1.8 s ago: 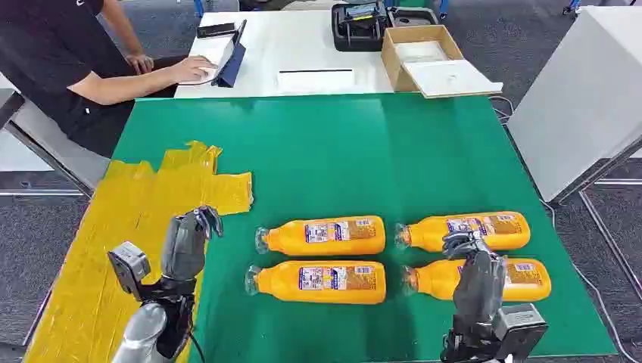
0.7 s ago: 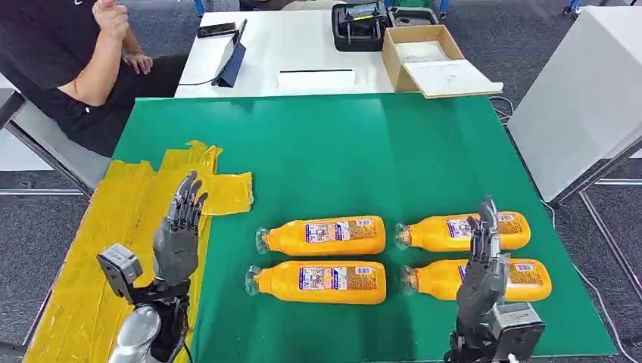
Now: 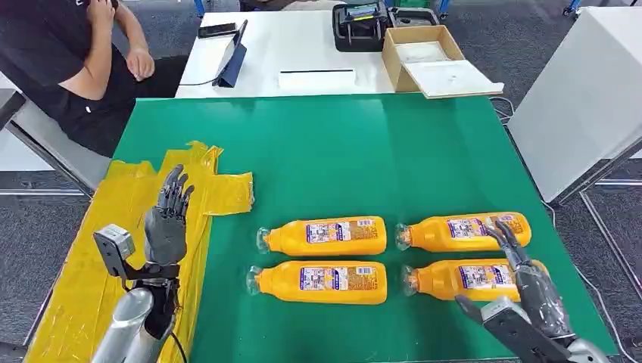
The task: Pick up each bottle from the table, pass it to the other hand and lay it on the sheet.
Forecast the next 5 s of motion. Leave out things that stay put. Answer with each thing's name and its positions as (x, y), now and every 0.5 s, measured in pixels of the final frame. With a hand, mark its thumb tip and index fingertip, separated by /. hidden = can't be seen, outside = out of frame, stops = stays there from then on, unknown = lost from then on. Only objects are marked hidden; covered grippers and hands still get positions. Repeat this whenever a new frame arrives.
orange detergent bottle: (480, 280) (480, 280) (480, 280) (480, 280) (480, 280) (480, 280) (481, 280) (484, 283) (484, 288) (482, 292) (480, 297)
left robot hand: (170, 216)/(180, 165) (169, 218)/(179, 170) (167, 216)/(176, 166) (165, 214)/(174, 162) (163, 211)/(171, 160) (162, 209)/(167, 158) (162, 209)/(164, 157) (160, 211)/(162, 160) (158, 213)/(160, 162) stops
right robot hand: (458, 298)/(488, 225) (475, 293)/(503, 216) (475, 299)/(491, 224) (477, 302)/(482, 230) (484, 294)/(485, 229) (492, 294)/(493, 240) (499, 298)/(497, 252) (503, 305)/(503, 263) (508, 315)/(508, 272) (514, 325)/(509, 278) (519, 334)/(511, 285)
person's left-of-image hand: (95, 0)/(104, 0) (86, 5)/(91, 0) (88, 12)/(95, 2) (90, 17)/(97, 3) (90, 17)/(97, 3) (90, 17)/(97, 3) (90, 17)/(97, 3) (90, 17)/(97, 3) (102, 18)/(109, 7) (120, 19)/(129, 15) (139, 21)/(149, 22)
person's right-of-image hand: (131, 70)/(138, 79) (78, 98)/(87, 108) (70, 95)/(78, 104) (64, 93)/(70, 101) (64, 93)/(70, 101) (64, 93)/(70, 101) (64, 93)/(70, 101) (64, 93)/(70, 101) (84, 82)/(93, 90) (117, 64)/(130, 72) (150, 45)/(168, 54)

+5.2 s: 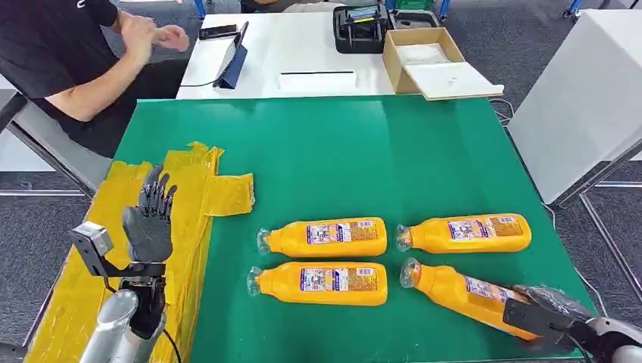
orange detergent bottle: (480, 299) (518, 294) (507, 248) (451, 138) (398, 94) (387, 87) (354, 112) (312, 143) (239, 132) (220, 134) (213, 135)
left robot hand: (155, 217)/(159, 165) (148, 223)/(149, 170) (166, 215)/(166, 161) (213, 191)/(212, 137) (250, 189)/(244, 132) (258, 190)/(251, 131) (266, 187)/(259, 129) (275, 185)/(269, 125) (259, 145)/(235, 102) (251, 145)/(227, 91) (246, 144)/(225, 97)
right robot hand: (522, 338)/(512, 288) (554, 342)/(539, 270) (531, 301)/(529, 234) (442, 202)/(476, 159) (389, 163)/(430, 120) (379, 157)/(421, 114) (353, 179)/(391, 135) (322, 208)/(354, 161) (257, 205)/(285, 154) (245, 208)/(271, 156) (242, 209)/(264, 156)
person's left-of-image hand: (146, 21)/(156, 25) (217, 71)/(230, 78) (217, 72)/(227, 76) (212, 75)/(220, 79) (214, 72)/(222, 76) (215, 70)/(223, 74) (215, 70)/(223, 74) (215, 70)/(223, 73) (209, 70)/(218, 72) (184, 49)/(191, 49) (134, 5)/(140, 1)
person's right-of-image hand: (164, 38)/(183, 47) (221, 42)/(235, 34) (219, 53)/(233, 39) (215, 57)/(228, 43) (217, 53)/(229, 39) (218, 52)/(231, 38) (224, 44)/(236, 31) (232, 34)/(242, 22) (234, 32)/(246, 21) (213, 34)/(225, 31) (159, 51)/(169, 53)

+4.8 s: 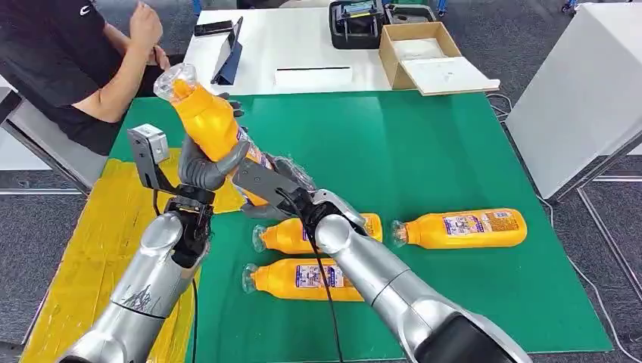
orange detergent bottle: (215, 134) (212, 136) (207, 149) (204, 146) (189, 129) (175, 146) (172, 179) (170, 195) (171, 208) (172, 221) (187, 219)
left robot hand: (247, 143)/(226, 95) (244, 144)/(225, 99) (234, 158)/(219, 114) (232, 152)/(209, 106) (218, 141)/(183, 91) (203, 162)/(184, 113) (200, 193)/(197, 147) (197, 209)/(197, 165) (196, 222)/(200, 179) (196, 236)/(202, 194) (204, 239)/(215, 196)
right robot hand: (243, 209)/(265, 154) (242, 211)/(263, 157) (243, 221)/(254, 160) (320, 211)/(329, 155) (384, 200)/(390, 153) (403, 182)/(406, 144) (398, 169)/(400, 133) (387, 159)/(389, 125) (377, 148)/(379, 115) (366, 138)/(368, 105) (372, 149)/(378, 117)
person's left-of-image hand: (137, 8)/(141, 2) (128, 0)/(138, 0) (183, 1)/(191, 0) (187, 20)/(194, 23) (190, 35)/(196, 39) (189, 39)/(195, 43) (190, 39)/(196, 43) (199, 34)/(206, 38) (214, 26)/(221, 32) (228, 19)/(237, 25) (226, 18)/(236, 25)
person's right-of-image hand: (155, 62)/(164, 68) (164, 34)/(177, 30) (181, 8)/(191, 3) (209, 8)/(221, 6) (228, 10)/(241, 9) (228, 12)/(242, 8) (225, 11)/(238, 9) (225, 12)/(237, 10) (227, 13)/(239, 11) (229, 14)/(240, 13) (235, 14)/(248, 14)

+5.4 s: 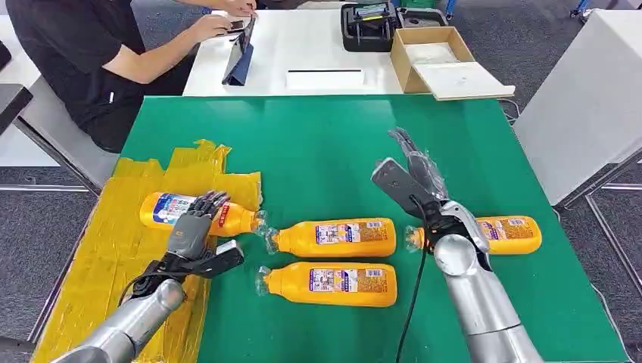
orange detergent bottle: (201, 215) (196, 216) (195, 216) (195, 216) (195, 216) (195, 216) (195, 216) (193, 216) (191, 216) (189, 216) (192, 179)
orange detergent bottle: (475, 236) (471, 234) (468, 233) (468, 233) (468, 233) (480, 226) (491, 219) (513, 172) (479, 103) (297, 109) (221, 113)
left robot hand: (213, 239)/(228, 196) (150, 201)/(137, 156) (100, 194)/(97, 144) (95, 194)/(94, 145) (84, 193)/(85, 144) (73, 199)/(78, 153) (62, 205)/(70, 161) (68, 213)/(67, 170) (112, 206)/(93, 161) (175, 158)/(163, 114) (206, 140)/(196, 92)
right robot hand: (379, 163)/(390, 131) (409, 241)/(432, 187) (444, 268)/(471, 210) (461, 259)/(488, 208) (466, 251)/(478, 209) (484, 248)/(493, 205) (501, 246)/(509, 202) (528, 210)/(543, 160) (499, 154)/(524, 95) (330, 162)/(345, 103) (259, 168)/(269, 110)
person's left-of-image hand: (222, 19)/(233, 25) (207, 20)/(220, 32) (207, 20)/(220, 31) (210, 21)/(223, 32) outside outside outside outside outside (127, 178)/(142, 157) (142, 154)/(157, 141)
person's right-of-image hand: (241, 14)/(255, 14) (234, 15)/(247, 15) (232, 16)/(243, 16) (232, 17)/(243, 18) outside outside outside (124, 56)/(131, 62) (124, 58)/(131, 64) (129, 62)/(136, 68) (131, 64)/(140, 70)

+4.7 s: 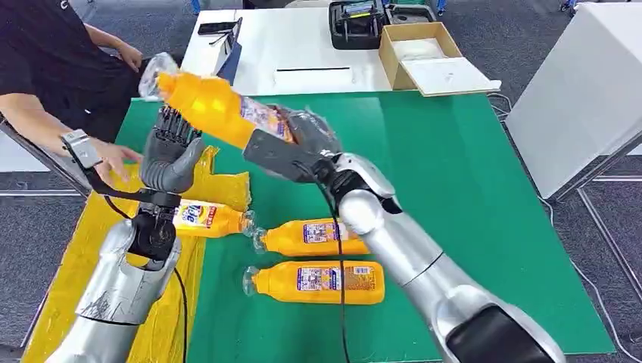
orange detergent bottle: (189, 217) (195, 154) (201, 91) (204, 66) stops
orange detergent bottle: (224, 111) (219, 115) (214, 118) (206, 119) (197, 121) (196, 128) (201, 135) (205, 142) (195, 139) (176, 131) (182, 159)
left robot hand: (201, 139)/(191, 95) (210, 140)/(199, 89) (219, 140)/(208, 84) (222, 135)/(209, 76) (221, 134)/(206, 75) (224, 139)/(208, 83) (228, 146)/(213, 94) (233, 153)/(219, 105) (225, 153)/(197, 108) (210, 148)/(158, 105) (205, 181)/(194, 131)
right robot hand: (263, 165)/(273, 106) (256, 170)/(266, 112) (249, 174)/(259, 118) (238, 177)/(251, 122) (229, 180)/(243, 127) (228, 186)/(244, 133) (233, 194)/(248, 140) (237, 202)/(253, 146) (273, 203)/(287, 151) (329, 200)/(340, 156) (378, 210)/(387, 168)
person's left-of-image hand: (127, 178)/(142, 157) (152, 138)/(167, 129) (176, 99)/(191, 101) (154, 76)/(166, 83) outside outside outside outside outside outside outside

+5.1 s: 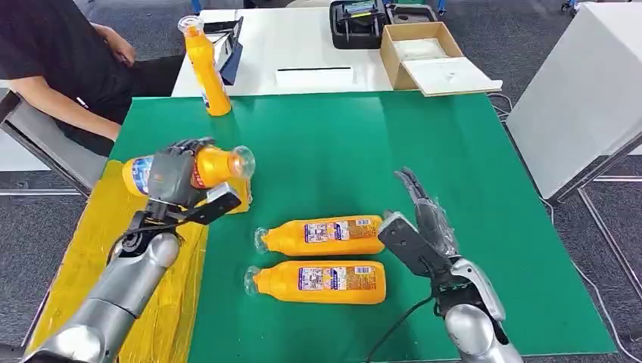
orange detergent bottle: (187, 169) (208, 210) (202, 221) (181, 210) (188, 180) (193, 155) (197, 140) (191, 103) (189, 88) stops
left robot hand: (206, 193)/(212, 140) (222, 231)/(239, 189) (216, 241)/(235, 200) (179, 229)/(187, 180) (176, 209)/(186, 156) (151, 178)/(148, 142) (116, 194)/(117, 143) (101, 209)/(102, 155) (109, 172)/(113, 120) (124, 140)/(130, 91) (135, 134)/(140, 86)
right robot hand: (387, 214)/(396, 171) (403, 214)/(409, 172) (405, 224)/(410, 180) (397, 222)/(400, 180) (391, 232)/(398, 193) (391, 237)/(399, 196) (371, 258)/(380, 206) (355, 277)/(372, 211) (341, 279)/(354, 209) (329, 282)/(339, 217) (318, 291)/(328, 236)
person's left-of-image hand: outside outside outside outside (112, 142)/(110, 152) (154, 110)/(173, 125) (184, 121)/(190, 147) (184, 111)/(199, 134) (155, 86)/(168, 100) outside outside

